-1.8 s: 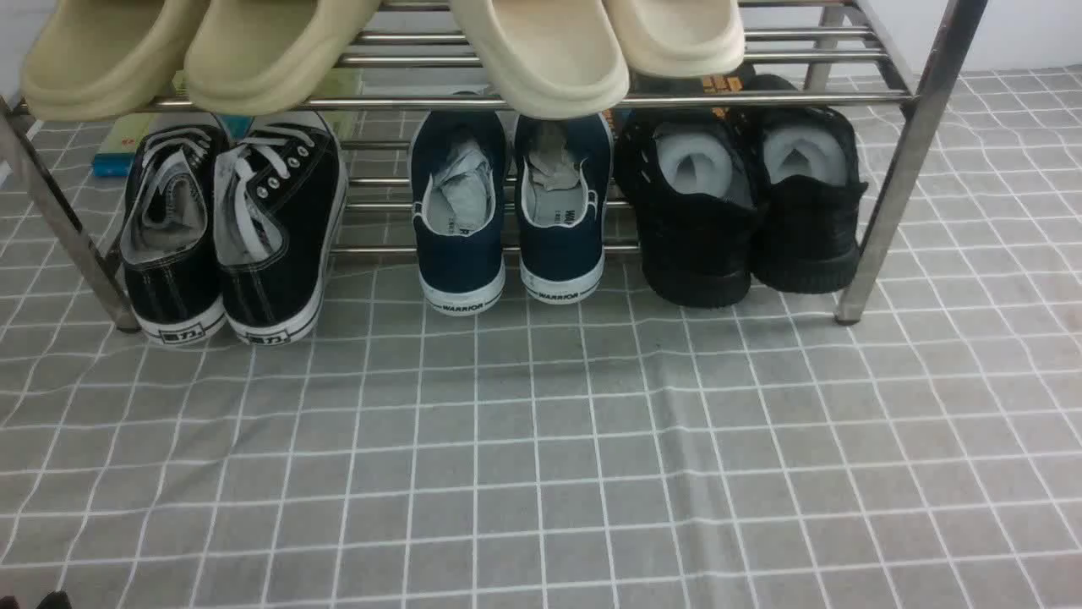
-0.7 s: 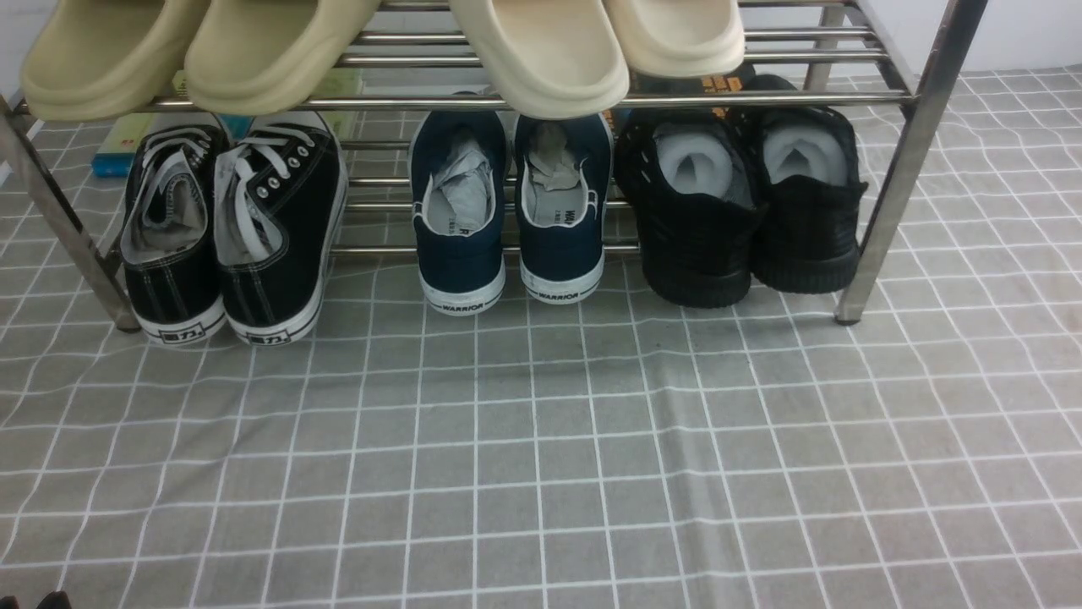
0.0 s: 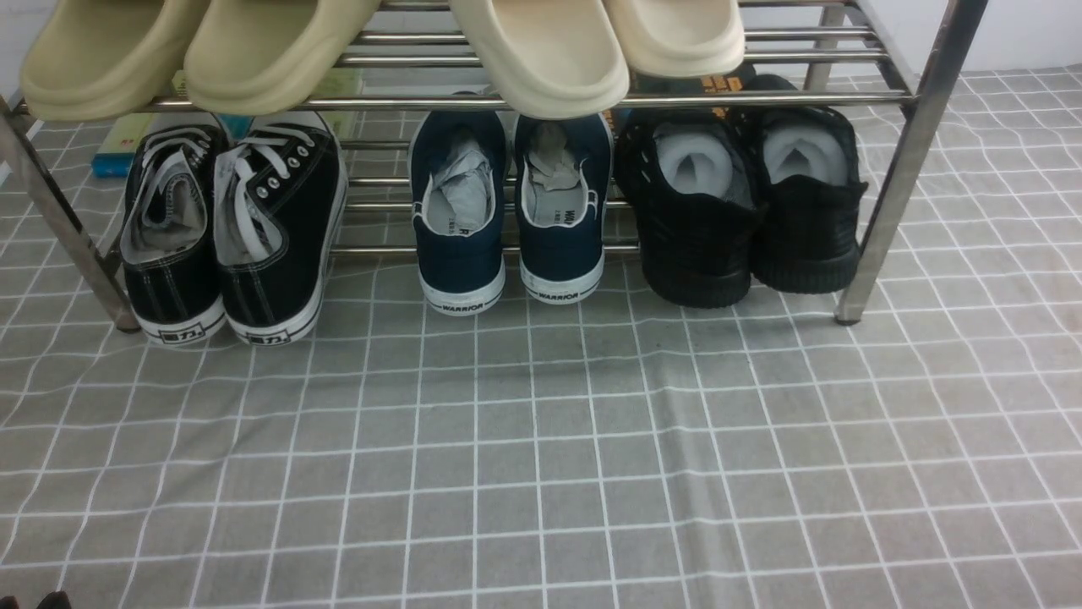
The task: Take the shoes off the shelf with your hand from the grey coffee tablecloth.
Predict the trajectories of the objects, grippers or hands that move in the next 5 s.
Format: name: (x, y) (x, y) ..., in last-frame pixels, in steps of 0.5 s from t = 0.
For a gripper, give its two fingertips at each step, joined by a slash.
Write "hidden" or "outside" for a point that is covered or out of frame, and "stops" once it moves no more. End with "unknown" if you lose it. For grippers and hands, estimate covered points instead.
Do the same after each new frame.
black sneaker: (686, 196) (686, 196) (686, 196) (686, 196) (686, 197) (690, 203) (726, 214) (762, 225) (790, 261) (785, 400) (754, 421)
robot's right gripper: outside outside (919, 412)/(942, 411) (708, 226)/(782, 189) (649, 226)/(704, 194) (671, 235)/(674, 233) (718, 227)/(721, 224) (771, 243)/(775, 240) (788, 238)/(791, 236) (821, 440)/(824, 437) (751, 417)/(754, 413)

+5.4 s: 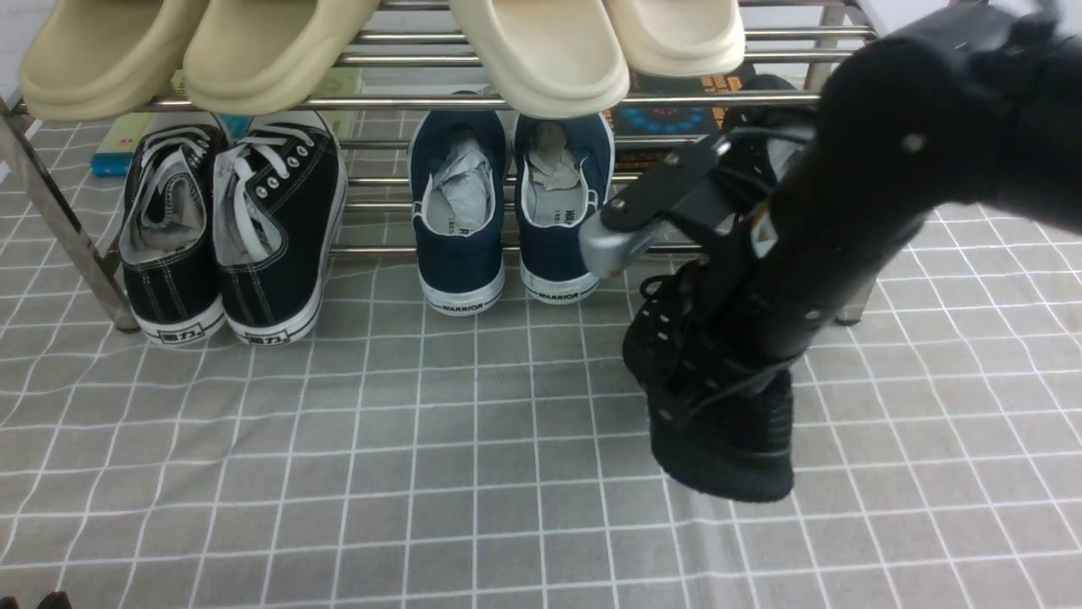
black sneaker: (715, 376) (693, 405) (671, 435) (663, 447) stops
black sneaker: (796, 186) (796, 186) (796, 186) (796, 186) (796, 186) (803, 229) (815, 299) (837, 401) (824, 444) (811, 455) (811, 455)
robot's right gripper: (690, 391)/(694, 387) (645, 491)/(652, 481) (668, 390)/(715, 340) (753, 217)/(814, 186) (743, 198)/(799, 162) (758, 225)/(771, 216) (804, 324)/(807, 323) (820, 465)/(823, 463) (761, 472)/(782, 466) (930, 384)/(944, 378) (1063, 466)/(1063, 466)

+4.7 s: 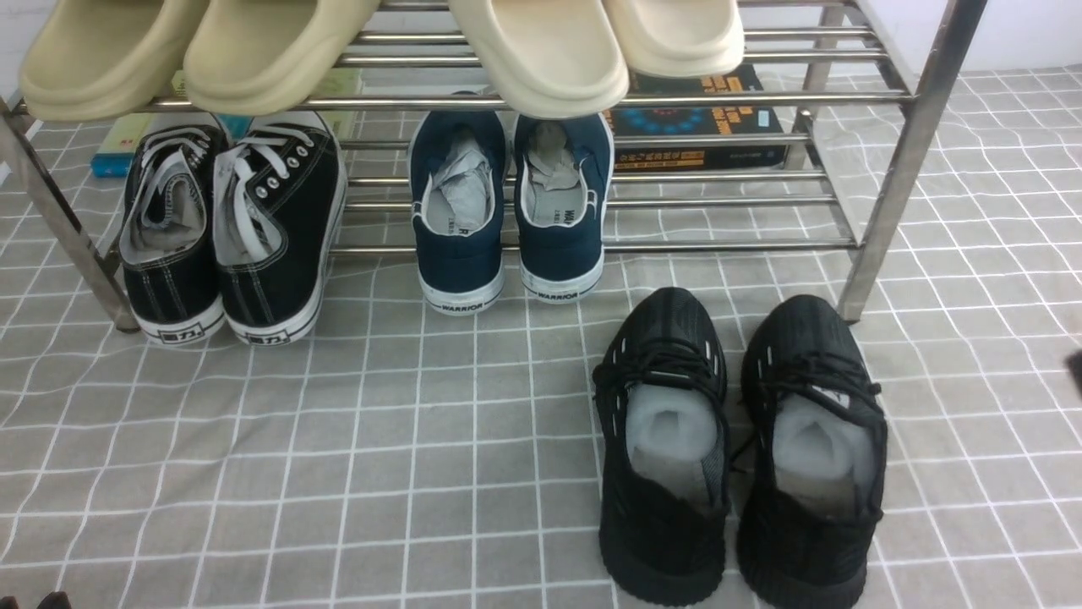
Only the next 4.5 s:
robot's right gripper: (1080, 372)/(1080, 372) (1027, 480)/(1027, 480) (1025, 479)/(1027, 478) (1055, 494)/(1059, 491) outside outside outside stops

